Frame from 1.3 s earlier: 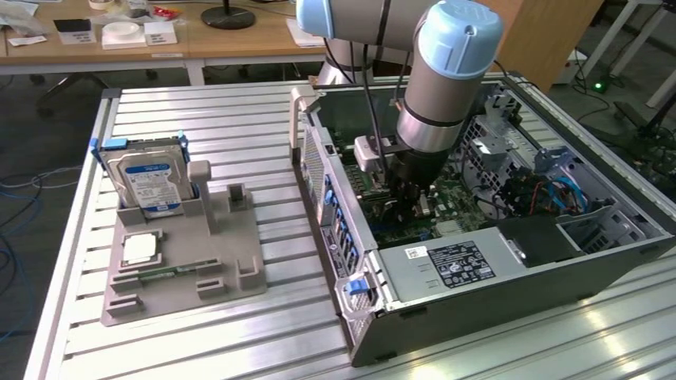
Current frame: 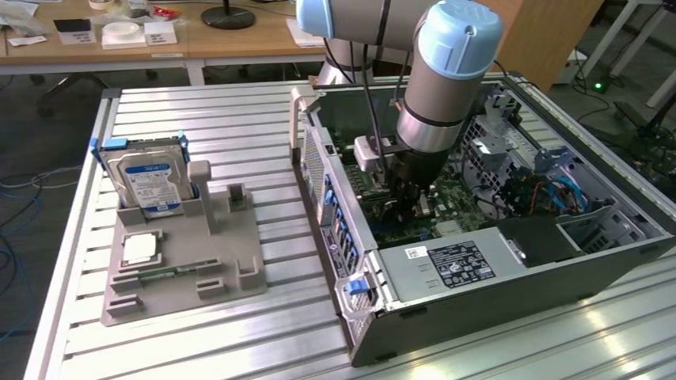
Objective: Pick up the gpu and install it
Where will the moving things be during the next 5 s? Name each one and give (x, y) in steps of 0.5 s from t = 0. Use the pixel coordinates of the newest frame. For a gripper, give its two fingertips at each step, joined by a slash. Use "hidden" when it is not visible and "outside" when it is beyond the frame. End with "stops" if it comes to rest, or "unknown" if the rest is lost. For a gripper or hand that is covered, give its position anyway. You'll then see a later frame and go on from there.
gripper: (393, 216)/(397, 225) (393, 216)/(397, 225) (392, 216)/(396, 226) (392, 217)/(396, 226) (391, 218)/(395, 227) (391, 218)/(395, 227) (390, 218)/(394, 227) (390, 216)/(396, 228) (392, 211)/(398, 223) (395, 203)/(401, 216) (398, 195)/(404, 208)

